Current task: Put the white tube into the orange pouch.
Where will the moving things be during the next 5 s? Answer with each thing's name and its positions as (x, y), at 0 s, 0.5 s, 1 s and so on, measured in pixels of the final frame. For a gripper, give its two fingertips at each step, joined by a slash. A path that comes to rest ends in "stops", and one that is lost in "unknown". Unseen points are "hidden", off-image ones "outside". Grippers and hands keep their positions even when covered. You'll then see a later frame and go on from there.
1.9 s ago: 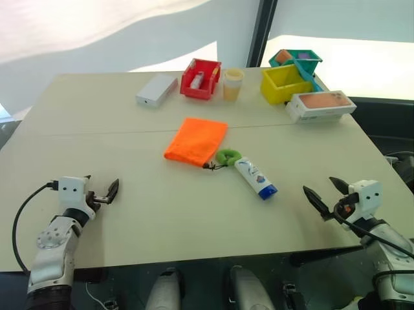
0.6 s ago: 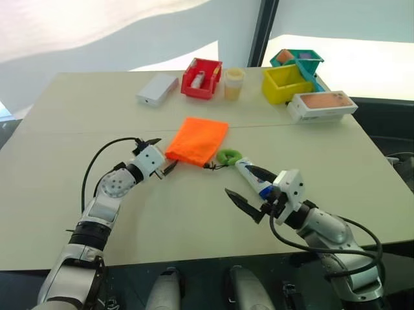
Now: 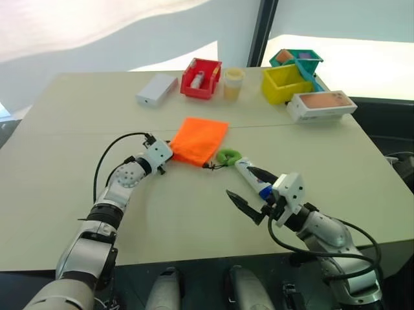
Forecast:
orange drawstring pouch: (197, 141) (193, 143) (184, 148) (175, 154) (169, 157) (169, 156) (169, 156) (177, 154) (184, 153) (177, 151) (173, 151)
white tube with blue cap: (256, 178) (256, 178) (256, 178) (256, 178) (237, 184) (202, 189) (192, 187) (188, 182) (186, 180) (191, 172) (187, 165)
left gripper: (170, 141)/(173, 154) (166, 149)/(166, 152) (164, 158)/(164, 162) (162, 168)/(163, 171) (162, 172)/(163, 174) (161, 168)/(163, 169) (164, 168)/(166, 170) (173, 169)/(175, 170) stops
right gripper: (226, 190)/(246, 167) (232, 188)/(253, 167) (239, 187)/(258, 172) (246, 186)/(264, 176) (235, 195)/(249, 183) (202, 201)/(213, 186) (193, 198)/(204, 183) (186, 190)/(197, 175) (185, 188)/(196, 173) (191, 182)/(202, 168) (189, 175)/(201, 162)

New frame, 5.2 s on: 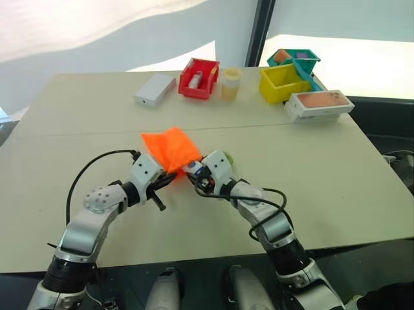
orange drawstring pouch: (172, 151) (166, 154) (167, 156) (166, 156) (163, 156) (164, 157) (164, 159) (165, 160) (168, 161) stops
white tube with blue cap: (183, 162) (172, 159) (174, 162) (173, 162) hidden (168, 162) (166, 163) (165, 164) (166, 164) hidden hidden
green pull ring: (221, 159) (220, 158) (219, 158) (218, 158) (219, 159) (218, 158) (217, 159) (219, 160) (230, 158) (232, 154) (232, 152)
left gripper: (176, 172)/(178, 174) (177, 179)/(179, 181) (171, 173)/(173, 174) (168, 173)/(170, 175) (165, 178)/(167, 180) (159, 181)/(162, 184) (151, 181)/(160, 189) (147, 173)/(160, 186) (160, 158)/(170, 176) (188, 154)/(192, 180) (201, 158)/(203, 184)
right gripper: (186, 173)/(197, 160) (176, 170)/(186, 157) (179, 180)/(199, 157) (192, 174)/(196, 172) (179, 171)/(182, 168) (194, 179)/(198, 175) (202, 175)/(214, 160) (215, 166)/(220, 162) (229, 164)/(232, 161) (231, 160)/(234, 157) (231, 158)/(234, 156)

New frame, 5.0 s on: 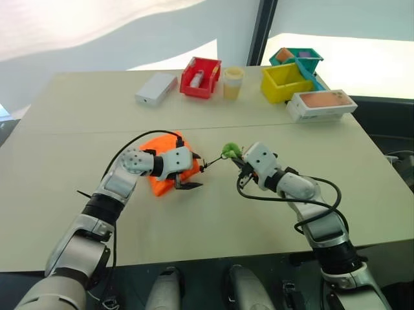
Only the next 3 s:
orange drawstring pouch: (168, 162) (168, 162) (165, 160) (162, 158) stops
green pull ring: (232, 152) (232, 150) (239, 153) (248, 156) (250, 163) (247, 169) (247, 170)
left gripper: (201, 158)/(203, 184) (202, 154)/(207, 180) (195, 160)/(199, 179) (186, 168)/(188, 179) (172, 169)/(179, 180) (137, 169)/(155, 184) (102, 178)/(126, 185)
right gripper: (231, 158)/(234, 156) (230, 157)/(234, 154) (238, 158)/(242, 156) (248, 160)/(251, 157) (249, 167)/(257, 159) (249, 179)/(264, 164) (260, 183)/(277, 171)

